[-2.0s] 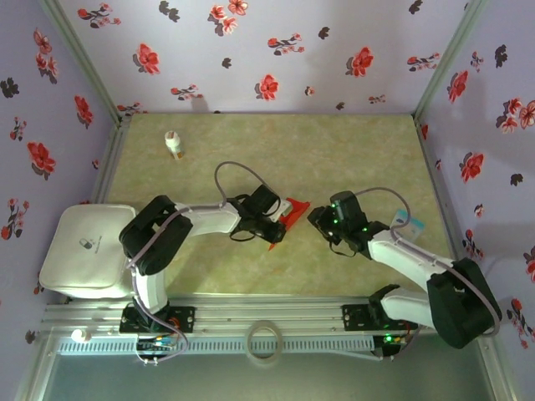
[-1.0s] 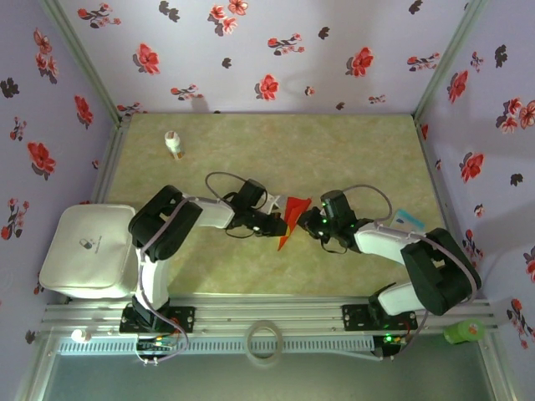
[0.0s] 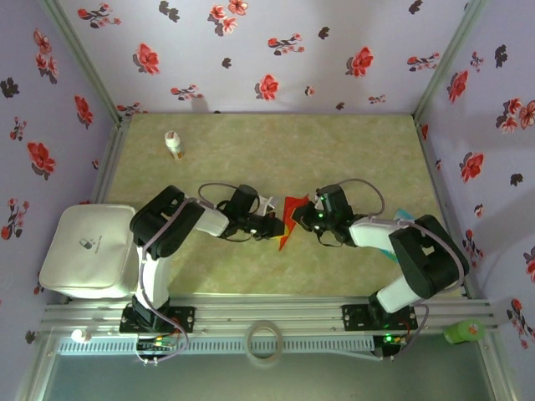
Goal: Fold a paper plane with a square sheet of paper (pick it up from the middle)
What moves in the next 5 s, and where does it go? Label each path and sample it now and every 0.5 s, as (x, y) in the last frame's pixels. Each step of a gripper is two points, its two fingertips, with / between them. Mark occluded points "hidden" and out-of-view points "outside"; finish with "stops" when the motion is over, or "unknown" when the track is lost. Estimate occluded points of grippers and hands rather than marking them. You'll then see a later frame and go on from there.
robot's left gripper: (288, 233)/(288, 233) (287, 233)/(287, 233) (285, 233)/(286, 232) (285, 233)/(285, 232) (285, 233)/(285, 233) (284, 234)/(285, 233) (280, 236)/(280, 236) (278, 239)/(279, 238) (274, 240)/(278, 238) (274, 232)/(279, 231) (279, 228)/(284, 227)

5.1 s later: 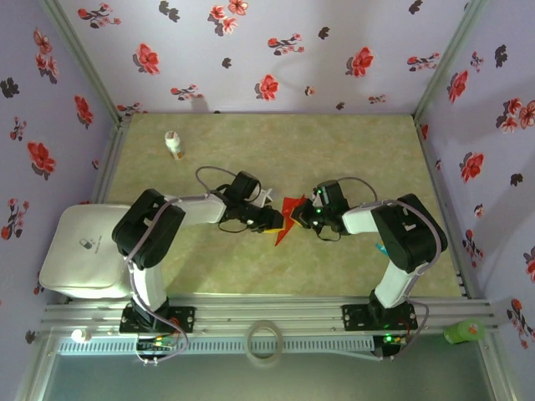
robot's left gripper: (280, 229)/(285, 227) (279, 236)/(284, 234) (279, 241)/(282, 240) (279, 244)/(280, 243) (279, 246)/(279, 245) (275, 245)/(277, 245) (288, 225)/(290, 225) (288, 236)/(291, 235) (285, 241)/(287, 241) (277, 250)/(279, 250) (280, 235)/(282, 235)

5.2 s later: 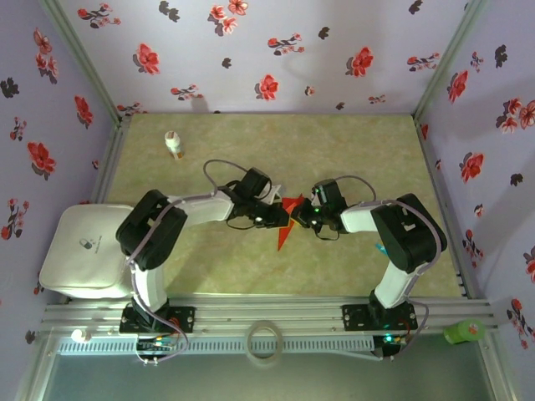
red paper plane: (288, 216) (288, 216) (283, 226) stops
robot's left gripper: (288, 224)/(289, 224) (286, 231)/(287, 230) (279, 240)/(279, 240) (279, 240)/(279, 240) (279, 240)/(279, 240) (279, 240)/(279, 240) (279, 240)/(279, 240) (279, 240)/(279, 240) (277, 241)/(277, 241) (286, 224)/(287, 224) (289, 237)/(290, 237)
robot's right gripper: (291, 217)/(292, 217) (291, 217)/(292, 217) (302, 210)/(303, 211) (287, 221)/(287, 221) (287, 222)/(287, 222) (293, 215)/(293, 215) (303, 205)/(303, 205) (301, 195)/(302, 196) (295, 215)/(295, 215) stops

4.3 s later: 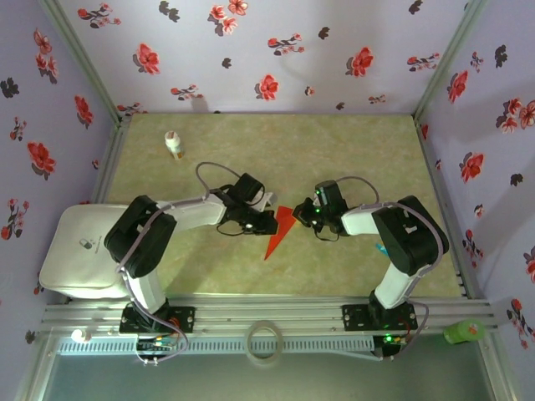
robot's left gripper: (277, 233)/(277, 233) (291, 232)/(293, 232) (287, 239)/(288, 239) (272, 256)/(274, 256) (266, 259)/(267, 259) (281, 237)/(284, 237) (284, 233)/(286, 233) (283, 233)/(284, 233) (284, 232)/(285, 232) (282, 227)/(288, 224) (263, 219)/(266, 218)
robot's right gripper: (295, 214)/(295, 214) (295, 214)/(295, 214) (295, 215)/(295, 215) (295, 215)/(295, 215) (295, 215)/(295, 215) (295, 215)/(295, 215) (295, 215)/(295, 215) (294, 213)/(294, 213) (307, 210)/(307, 210) (307, 207)/(307, 207) (293, 223)/(294, 225)

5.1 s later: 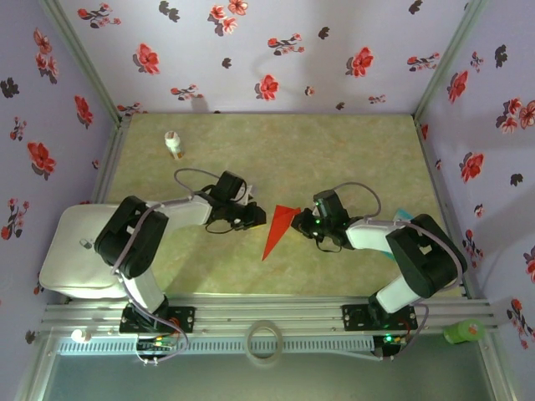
red paper plane: (280, 226) (280, 226) (281, 226) (279, 223) (273, 218) (268, 213) (263, 212) (261, 217) stops
robot's left gripper: (263, 223)/(267, 222) (265, 232)/(268, 231) (267, 236)/(270, 235) (270, 236)/(274, 236) (274, 235)/(278, 234) (274, 229)/(274, 229) (259, 220)/(259, 220) (260, 225)/(261, 225) (260, 227)/(260, 227) stops
robot's right gripper: (293, 224)/(295, 225) (293, 223)/(295, 224) (294, 223)/(296, 225) (294, 226)/(295, 227) (294, 226)/(295, 227) (294, 224)/(296, 226) (279, 211)/(284, 215) (266, 208)/(271, 213) (271, 214)/(274, 217) stops

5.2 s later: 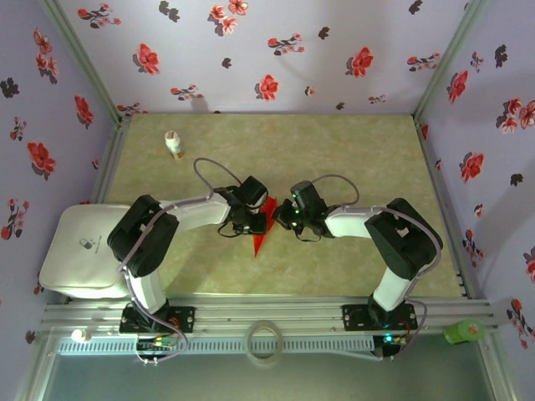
red paper plane: (263, 221) (263, 221) (260, 215) (257, 210) (256, 213) (257, 214) (259, 212) (264, 209) stops
robot's left gripper: (260, 231)/(263, 231) (260, 232)/(263, 232) (260, 230)/(260, 230) (255, 218)/(255, 218) (254, 220)/(255, 220) (254, 221)/(255, 221) (253, 221)/(256, 221) (256, 217)/(262, 217) (260, 213)/(268, 213) (260, 212)/(268, 212) (260, 207)/(270, 206)
robot's right gripper: (273, 217)/(274, 218) (273, 217)/(274, 218) (275, 218)/(279, 222) (292, 218)/(297, 222) (294, 220)/(300, 225) (295, 222)/(301, 227) (295, 222)/(301, 226) (298, 222)/(305, 226) (307, 216)/(314, 221) (311, 218)/(319, 223) (313, 218)/(321, 224)

